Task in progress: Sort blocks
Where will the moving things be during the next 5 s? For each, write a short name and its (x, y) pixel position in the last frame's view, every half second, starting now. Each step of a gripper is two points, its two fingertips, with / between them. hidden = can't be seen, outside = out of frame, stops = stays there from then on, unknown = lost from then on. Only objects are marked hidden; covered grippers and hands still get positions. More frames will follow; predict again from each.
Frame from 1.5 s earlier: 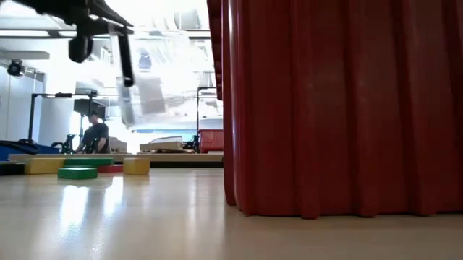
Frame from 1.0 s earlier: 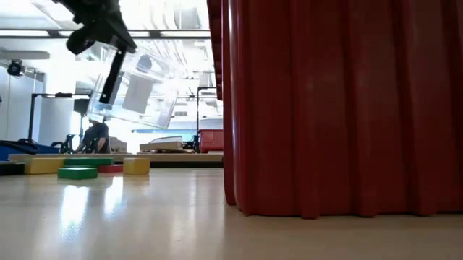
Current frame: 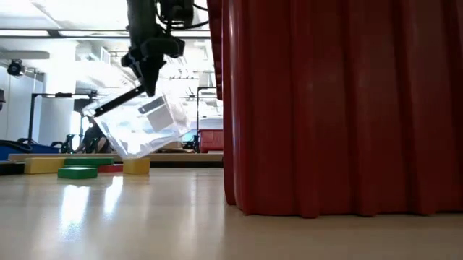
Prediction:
clear plastic box: (139, 120) (146, 127) (153, 134) (156, 137) stops
black robot gripper: (150, 97)/(153, 95) (155, 83)/(161, 79) (161, 69)/(169, 63) (140, 71)/(146, 65) (101, 82)/(103, 79) (87, 105)/(92, 103) (117, 106)/(121, 104) (127, 103)/(130, 101) (108, 102)/(111, 101) (104, 101)/(107, 99) (122, 98)/(125, 97)

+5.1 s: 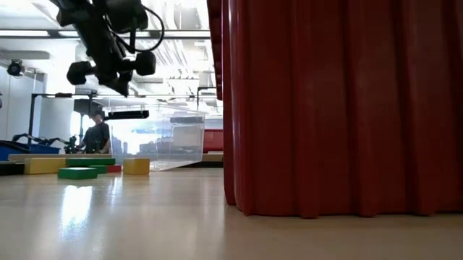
clear plastic box: (156, 137) (167, 138) (179, 138) (186, 139) stops
black robot gripper: (125, 97)/(128, 96) (129, 107)/(132, 106) (132, 117)/(135, 116) (135, 117)/(137, 115) (128, 112)/(133, 111) (116, 123)/(132, 123) (107, 125)/(125, 126) (95, 122)/(114, 127) (100, 131)/(106, 131) (93, 142)/(96, 142) (99, 152)/(102, 152)

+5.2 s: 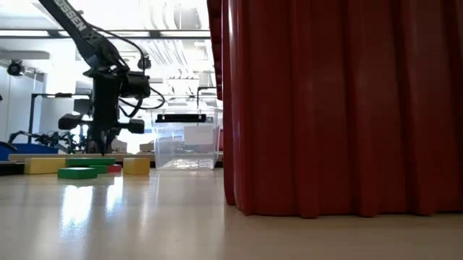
clear plastic box: (187, 139) (187, 139) (187, 134) (177, 139) (178, 139) (181, 139) (184, 139) (189, 135) (191, 136) stops
long yellow block: (46, 166) (46, 166) (46, 166) (46, 166) (41, 166) (35, 167) (30, 167) stops
yellow block: (136, 166) (136, 166) (136, 166) (136, 166) (144, 166) (155, 167) (165, 167) stops
long green block: (90, 165) (90, 165) (82, 165) stops
flat red block: (110, 168) (111, 169) (112, 169) (112, 169) (118, 169) (125, 170) (132, 170) stops
black robot gripper: (101, 155)/(105, 155) (108, 162)/(112, 162) (110, 148)/(113, 148) (88, 150)/(92, 150) (87, 155)/(91, 155) (92, 160)/(95, 160) (96, 165)/(100, 165) (105, 149)/(108, 148) (117, 138)/(120, 136) (126, 135)/(129, 134) (126, 141)/(129, 141)

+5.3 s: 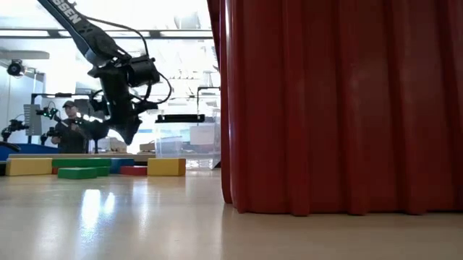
yellow block: (166, 167) (166, 167) (184, 167) (192, 168) stops
flat green block: (77, 173) (77, 173) (66, 174) (60, 174) stops
long green block: (81, 166) (81, 166) (71, 170) (67, 172) stops
flat red block: (135, 170) (135, 170) (153, 175) (163, 177) stops
black robot gripper: (127, 145)/(130, 144) (114, 162)/(117, 162) (105, 168)/(109, 167) (121, 156)/(125, 155) (124, 148)/(128, 142) (114, 145)/(117, 139) (99, 143)/(103, 141) (85, 142)/(89, 142) (79, 162)/(90, 165) (83, 162)/(94, 165) (82, 162)/(95, 165)

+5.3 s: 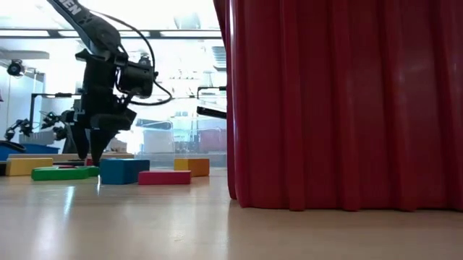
long green block: (67, 172) (67, 172) (67, 172) (65, 172) (56, 172) (49, 173) stops
narrow red block: (89, 165) (89, 165) (90, 165) (89, 164) (88, 150) (96, 110) hidden hidden hidden hidden hidden
black robot gripper: (82, 162)/(96, 165) (83, 164)/(96, 167) (84, 166)/(95, 168) (82, 167)/(91, 169) (72, 155)/(81, 158) (94, 111)/(106, 113) (154, 99)/(163, 99) (214, 87)/(221, 86) (261, 80)/(269, 75) (247, 78)/(261, 62) (196, 40)/(201, 16)

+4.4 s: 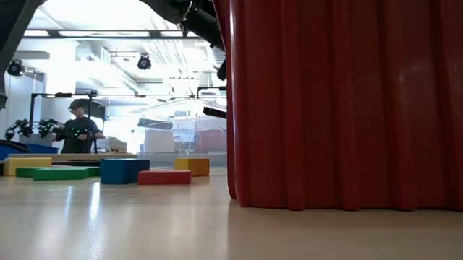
black robot gripper: (257, 88)/(272, 74) (210, 38)/(216, 14) (143, 49)/(143, 26) (131, 90)/(131, 68) (130, 110)/(130, 91) (135, 108)/(137, 90) (147, 99)/(152, 80) (161, 88)/(169, 71) (174, 81)/(182, 63) (181, 70)/(184, 46) (177, 68)/(179, 40)

